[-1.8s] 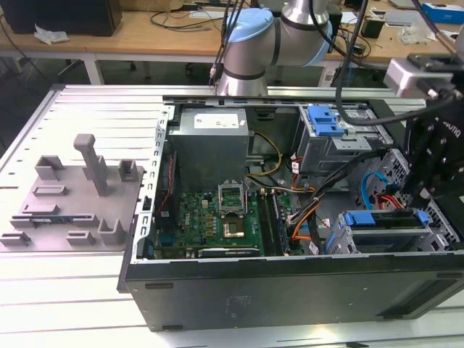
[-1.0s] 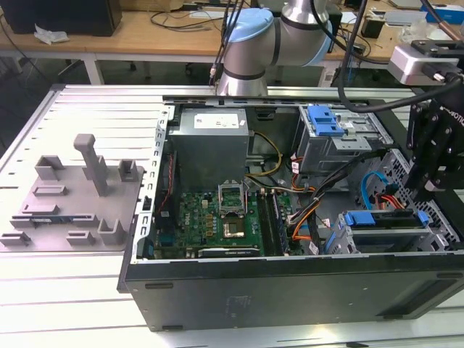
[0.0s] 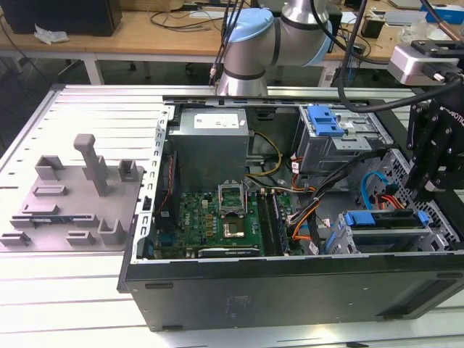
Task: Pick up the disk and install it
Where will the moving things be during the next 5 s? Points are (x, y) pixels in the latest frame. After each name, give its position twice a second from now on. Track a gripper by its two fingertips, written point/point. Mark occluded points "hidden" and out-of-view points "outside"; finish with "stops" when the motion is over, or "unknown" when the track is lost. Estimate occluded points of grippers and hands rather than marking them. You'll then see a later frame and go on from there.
gripper: (415, 186)/(422, 198) (414, 186)/(422, 197) (416, 185)/(424, 196) (421, 185)/(429, 196) (417, 182)/(424, 193) (407, 182)/(414, 193) (398, 180)/(404, 191) (396, 179)/(401, 190) (395, 179)/(400, 190) (394, 182)/(399, 193) (393, 183)/(399, 195)

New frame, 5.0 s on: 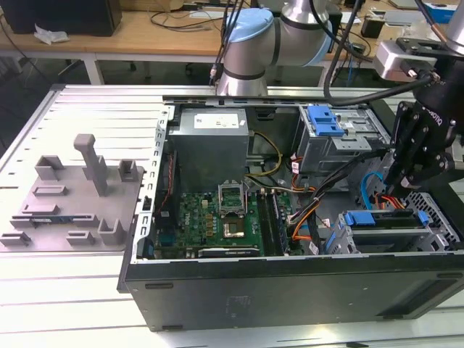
gripper: (393, 183)/(399, 195) (398, 191)/(399, 195) (398, 193)/(400, 197) (396, 193)/(398, 197) (397, 194)/(398, 197) (405, 193)/(406, 197) (397, 193)/(399, 197) (394, 194)/(395, 197) (396, 193)/(398, 197) (397, 197)/(399, 201) (396, 198)/(398, 202)

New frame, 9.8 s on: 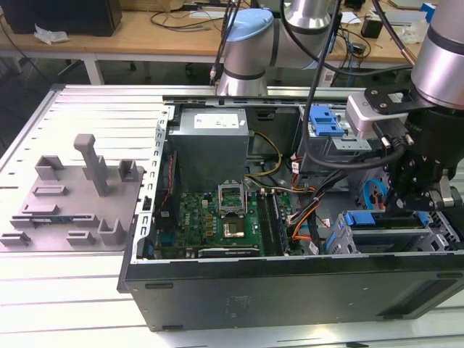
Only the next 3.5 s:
gripper: (394, 205)/(396, 209) (393, 207)/(395, 211) (392, 208)/(394, 212) (392, 209)/(393, 212) (391, 206)/(395, 214) (399, 189)/(404, 198) (409, 173)/(409, 174) (411, 169)/(411, 169)

